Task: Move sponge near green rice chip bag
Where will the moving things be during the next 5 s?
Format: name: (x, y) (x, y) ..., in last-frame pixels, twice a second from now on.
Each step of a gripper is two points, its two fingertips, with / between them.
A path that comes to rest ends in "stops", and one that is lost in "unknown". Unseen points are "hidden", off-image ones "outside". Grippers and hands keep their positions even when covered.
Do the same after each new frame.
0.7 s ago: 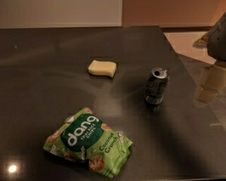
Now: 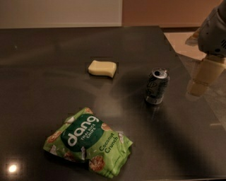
yellow sponge: (102, 69) (102, 69) (102, 69) (102, 69) (102, 69) (102, 69) (102, 69) (102, 68) (102, 68) (100, 69) (98, 74)
robot gripper: (192, 98)/(187, 43) (169, 90)/(171, 42) (146, 82)/(154, 41) (131, 82)/(139, 44) (117, 82)/(125, 47) (113, 81)/(120, 49) (109, 81)/(116, 52) (107, 80)/(113, 56) (108, 77)/(111, 64) (109, 77)/(109, 69) (108, 82)/(107, 73)

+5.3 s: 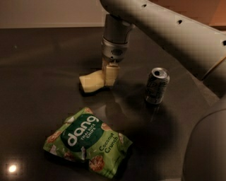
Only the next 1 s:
yellow sponge: (96, 80) (95, 89) (96, 92)
robot gripper: (108, 87)/(106, 78) (109, 93)/(104, 84) (110, 96)/(104, 87)

